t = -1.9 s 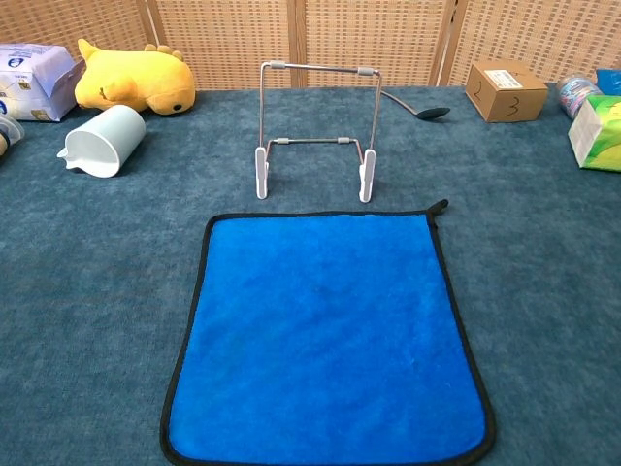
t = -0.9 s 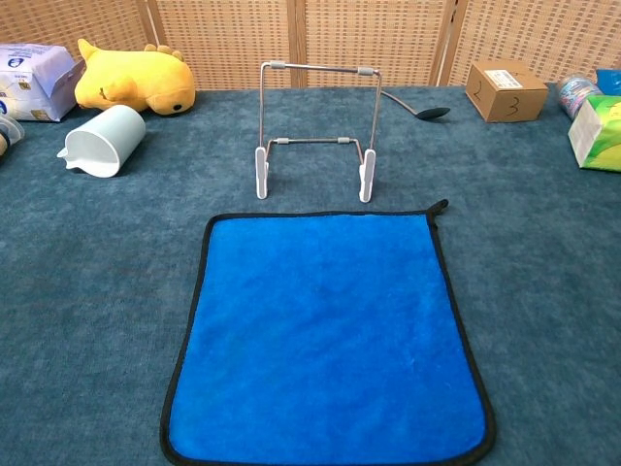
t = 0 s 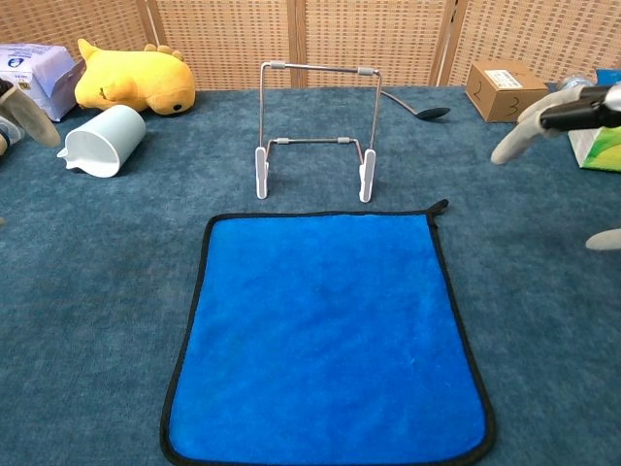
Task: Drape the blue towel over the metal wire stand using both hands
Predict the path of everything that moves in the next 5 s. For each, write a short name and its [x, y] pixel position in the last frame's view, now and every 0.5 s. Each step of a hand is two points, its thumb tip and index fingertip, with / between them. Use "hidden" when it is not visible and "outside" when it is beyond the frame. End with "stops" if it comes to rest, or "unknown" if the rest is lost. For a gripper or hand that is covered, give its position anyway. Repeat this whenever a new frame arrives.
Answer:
left robot hand: [2, 221]/[55, 145] [0, 199]/[13, 118] outside outside outside outside outside outside outside outside [30, 256]/[77, 188]
right robot hand: [587, 244]/[495, 160] [511, 282]/[422, 204] [468, 296]/[384, 229] [465, 295]/[387, 237] [463, 299]/[384, 243] [458, 305]/[377, 250] [437, 303]/[356, 249] [421, 304]/[354, 261] [408, 300]/[391, 286] [410, 296]/[408, 283] [415, 290]/[412, 277]

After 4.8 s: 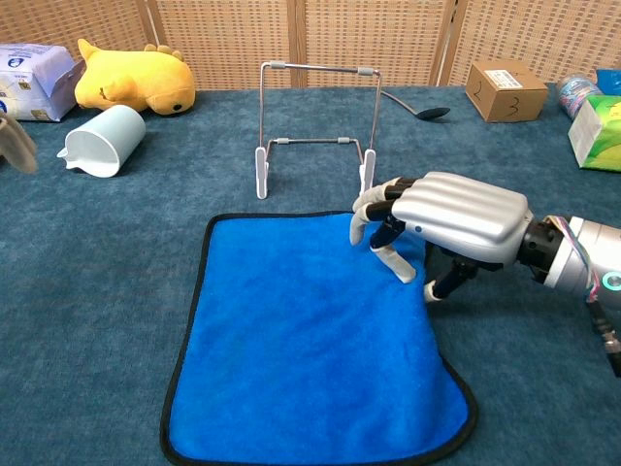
blue towel with black trim: [315, 340] [314, 340] [314, 340] [314, 340] [315, 340] [315, 340] [315, 340] [316, 340] [318, 340] [322, 339] [330, 337]
left robot hand: [0, 243]/[32, 171] [75, 277]/[144, 214] [106, 299]/[174, 241] [137, 313]/[207, 253] [160, 317]/[232, 258] [176, 319]/[246, 259] [189, 318]/[260, 260] [196, 321]/[265, 262] [211, 318]/[274, 260] [222, 316]/[278, 265] [239, 284]/[272, 271]
right robot hand: [413, 292]/[410, 280] [417, 286]/[414, 273] [417, 287]/[415, 275] [419, 286]/[417, 273] [421, 284]/[419, 272] [423, 282]/[422, 270] [426, 281]/[427, 267] [428, 280]/[431, 265] [429, 279]/[433, 264] [430, 273]/[438, 260] [431, 270]/[441, 258]

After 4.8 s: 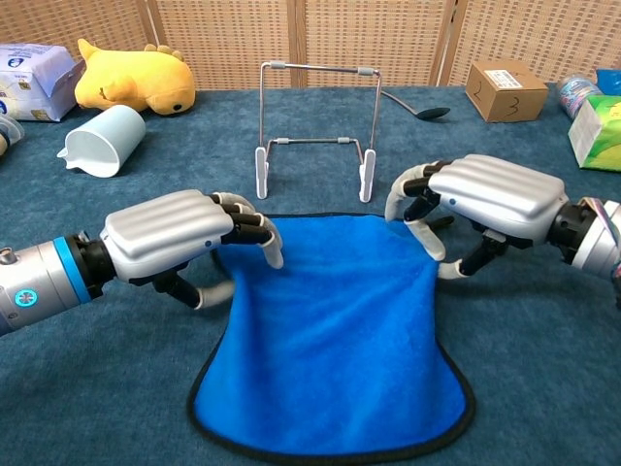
blue towel with black trim: [330, 337] [331, 337] [330, 337] [320, 316] [305, 238] [295, 124] [296, 78] [308, 49] [317, 36] [323, 22] [336, 22]
left robot hand: [239, 285]/[278, 266] [239, 282]/[262, 278] [237, 280]/[249, 283] [217, 247]/[233, 248] [192, 170]/[213, 170] [166, 43]/[186, 35] [173, 0]/[192, 0] outside outside outside outside
right robot hand: [431, 270]/[441, 258] [430, 269]/[442, 258] [425, 270]/[453, 257] [415, 238]/[463, 216] [408, 161]/[477, 129] [411, 18]/[475, 0] outside outside outside outside outside

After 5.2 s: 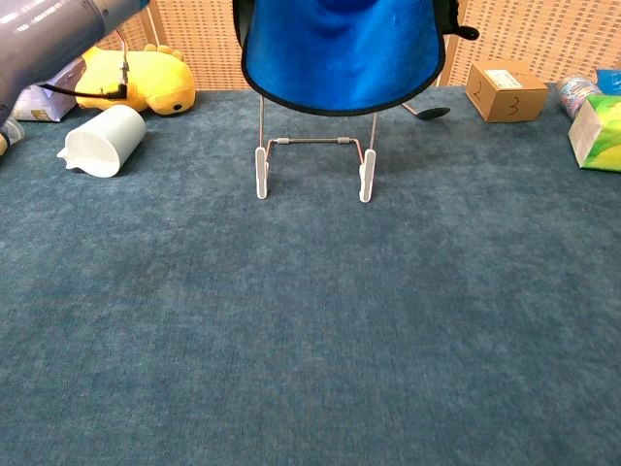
blue towel with black trim: [343, 25] [338, 37] [326, 46] [317, 52] [313, 57] [317, 63] [320, 70] [324, 78] [334, 98] [324, 119] [321, 120]
left robot hand: outside [246, 0]/[262, 0] [239, 0]/[255, 0] [231, 0]/[246, 0] [229, 0]/[243, 0] [231, 6]/[244, 1] [230, 19]/[239, 7] [226, 29]/[234, 15] [217, 33]/[230, 16] [202, 24]/[216, 2] [169, 17]/[188, 0]
right robot hand: outside outside outside outside outside outside [410, 1]/[427, 0] [421, 8]/[428, 0] [435, 17]/[436, 2] [453, 27]/[449, 9] [491, 30]/[477, 0]

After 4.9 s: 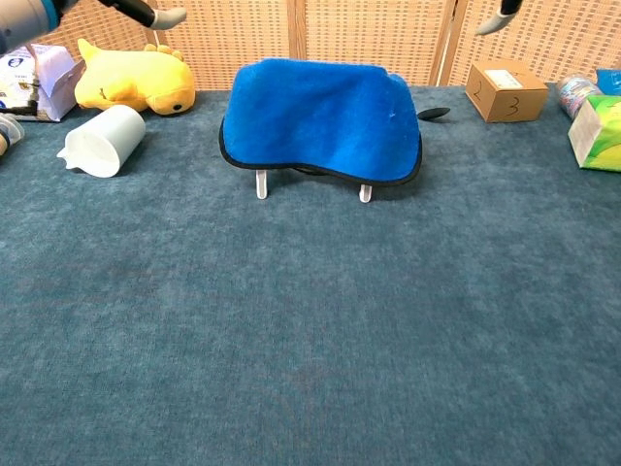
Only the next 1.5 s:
left robot hand: [185, 13]/[202, 0] [106, 37]/[131, 0] outside outside
right robot hand: [477, 32]/[466, 0] [544, 20]/[524, 0] outside outside

